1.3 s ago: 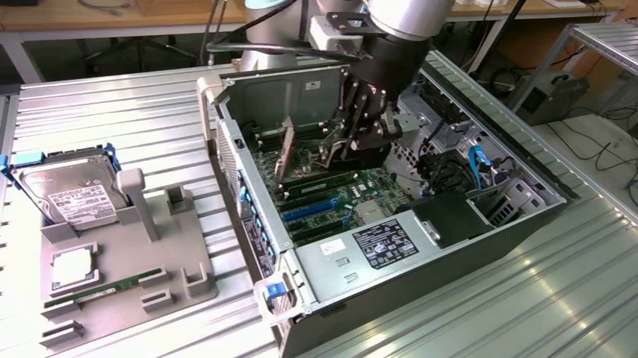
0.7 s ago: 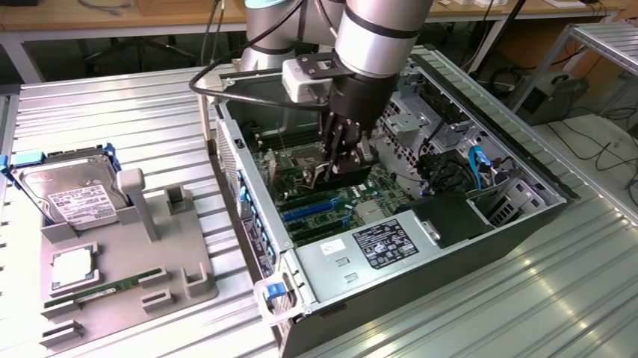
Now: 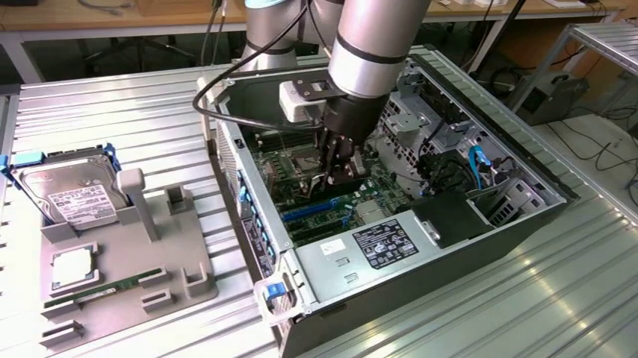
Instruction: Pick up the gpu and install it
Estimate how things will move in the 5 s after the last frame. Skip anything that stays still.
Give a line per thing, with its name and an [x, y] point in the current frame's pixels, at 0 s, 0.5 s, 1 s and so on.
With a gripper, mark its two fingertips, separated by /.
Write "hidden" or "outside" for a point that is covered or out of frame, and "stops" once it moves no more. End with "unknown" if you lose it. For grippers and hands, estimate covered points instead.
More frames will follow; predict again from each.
black graphics card: [315, 186] [313, 192] [312, 195] [311, 195] [310, 196] [310, 197] [309, 198] stops
gripper: [323, 179]/[328, 187] [322, 184]/[326, 192] [321, 187]/[325, 196] [320, 188]/[324, 196] [319, 187]/[323, 195] [317, 188]/[322, 196] [316, 189]/[321, 198] [314, 191]/[318, 199] [313, 192]/[317, 200] [313, 193]/[317, 201] [312, 186]/[320, 201]

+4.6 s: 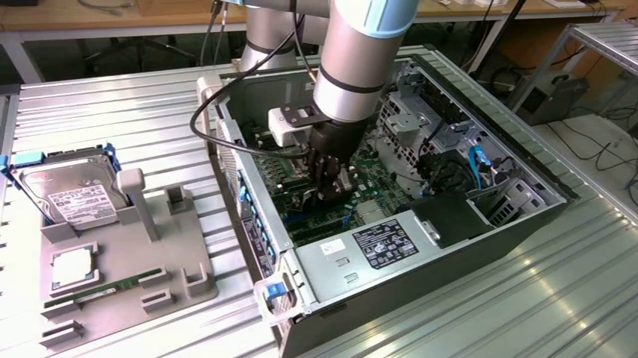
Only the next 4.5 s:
gripper: [313, 192]/[317, 201] [312, 185]/[320, 199] [313, 178]/[321, 192] [314, 182]/[316, 185] [313, 185]/[313, 186] [312, 188]/[312, 188] [311, 189]/[312, 189] [311, 190]/[311, 191] [311, 189]/[311, 189] [313, 180]/[313, 180]

